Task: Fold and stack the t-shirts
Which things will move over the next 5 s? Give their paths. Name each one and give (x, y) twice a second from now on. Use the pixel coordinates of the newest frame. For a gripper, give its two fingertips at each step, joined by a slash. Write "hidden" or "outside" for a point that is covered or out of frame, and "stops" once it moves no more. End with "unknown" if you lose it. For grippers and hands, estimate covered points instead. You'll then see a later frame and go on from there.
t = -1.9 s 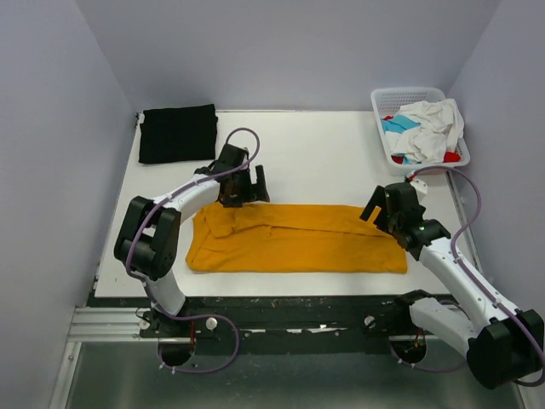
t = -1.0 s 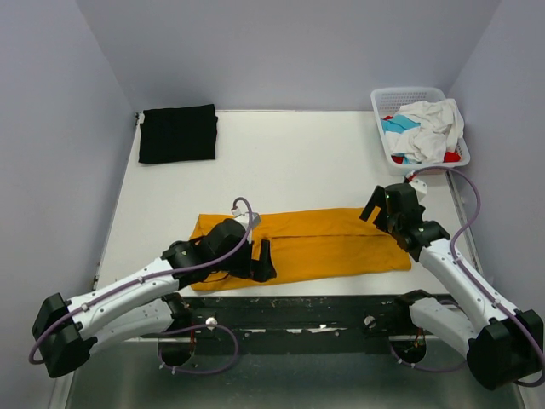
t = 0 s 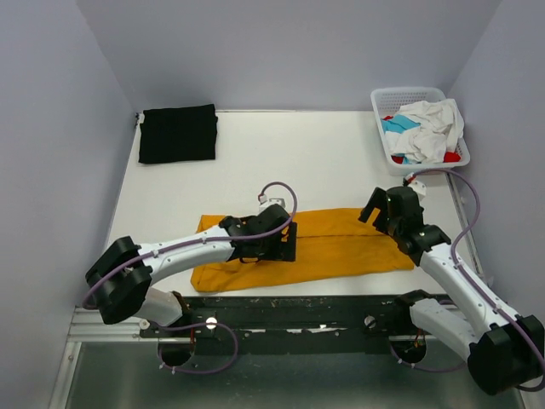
orange t-shirt: (300, 248) (300, 248) (300, 248) (302, 245) (296, 229) (284, 226) (278, 226) (279, 222) (288, 208) stops
robot's left gripper: (264, 254)/(293, 255) (280, 264)/(307, 279) (242, 252)/(268, 247) (238, 250)/(261, 237) (266, 171)/(287, 158) (273, 165)/(291, 153) (241, 151)/(265, 142) (216, 238)/(240, 226) (231, 250)/(254, 242) (244, 274)/(266, 270) (255, 288)/(258, 287)
robot's right gripper: (363, 211)/(391, 224) (360, 213)/(387, 223) (340, 213)/(364, 223) (335, 213)/(358, 225) (317, 222)/(337, 234) (284, 248)/(307, 250) (272, 189)/(298, 191) (259, 160)/(283, 161) (278, 149)/(301, 153) (289, 144)/(313, 148) (316, 190)/(340, 198)

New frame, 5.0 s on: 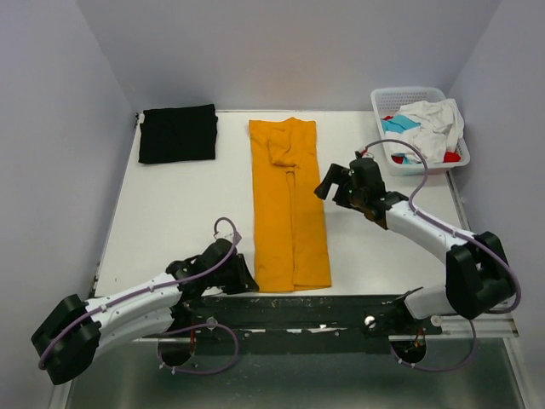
orange t-shirt: (290, 206) (290, 206) (290, 206) (288, 197) (287, 184) (287, 174) (287, 170) (287, 170) (287, 170) (298, 184) (302, 191)
robot's left gripper: (255, 288)/(258, 287) (259, 288)/(259, 288) (259, 288)/(259, 288) (268, 274)/(268, 274) (264, 208)/(264, 208) (258, 171)/(258, 171) (258, 166)/(259, 166) (252, 174)/(274, 165) (266, 216)/(287, 209) (270, 236)/(289, 229) (258, 258)/(282, 254)
robot's right gripper: (316, 191)/(340, 199) (310, 250)/(333, 254) (321, 280)/(330, 282) (318, 263)/(319, 263) (315, 202)/(315, 202) (317, 168)/(318, 169) (315, 164)/(316, 165) (301, 159)/(323, 166) (294, 195)/(312, 205) (303, 212)/(321, 221) (322, 224)/(341, 230)

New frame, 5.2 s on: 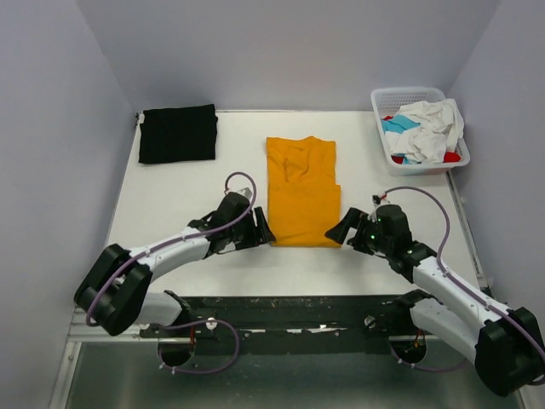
orange t-shirt: (303, 193) (303, 193) (301, 197) (297, 209) (291, 210) (289, 198) (286, 188) (286, 183) (286, 183) (286, 183) (287, 187)
robot's left gripper: (260, 244)/(275, 240) (271, 240)/(276, 238) (275, 244)/(276, 244) (275, 263)/(275, 263) (270, 244)/(270, 244) (257, 192)/(258, 192) (253, 166)/(254, 166) (250, 157)/(252, 156) (246, 156)/(267, 145) (266, 158)/(283, 144) (266, 163)/(279, 144)
robot's right gripper: (326, 234)/(347, 241) (326, 239)/(346, 249) (333, 242)/(339, 245) (334, 254)/(335, 254) (337, 222)/(338, 222) (326, 172)/(326, 172) (321, 158)/(322, 158) (315, 157)/(316, 157) (310, 145)/(331, 155) (295, 149)/(309, 160) (295, 152)/(309, 163)

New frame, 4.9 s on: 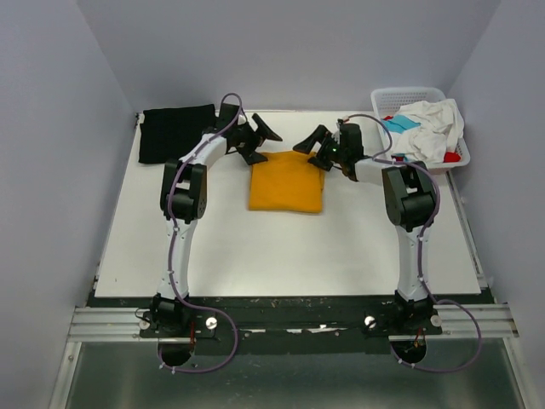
orange t-shirt: (286, 182) (292, 208) (292, 208) (290, 208) (290, 209) (298, 210) (279, 191) (240, 160) (214, 131) (206, 114) (191, 124)
robot's left gripper: (267, 158)/(280, 139) (260, 185)/(276, 167) (277, 201)/(295, 190) (258, 221)/(280, 211) (238, 215)/(262, 204) (265, 213)/(269, 211) (259, 186)/(260, 186) (222, 138)/(222, 139) (198, 115)/(199, 115) (190, 98)/(191, 98) (167, 108)/(170, 107)
robot's right gripper: (294, 149)/(308, 161) (303, 167)/(319, 178) (308, 188)/(322, 199) (314, 193)/(331, 203) (336, 184)/(357, 193) (338, 185)/(359, 195) (339, 186)/(361, 195) (341, 187)/(364, 196) (338, 194)/(361, 204) (339, 193)/(363, 203) (342, 193)/(366, 203)

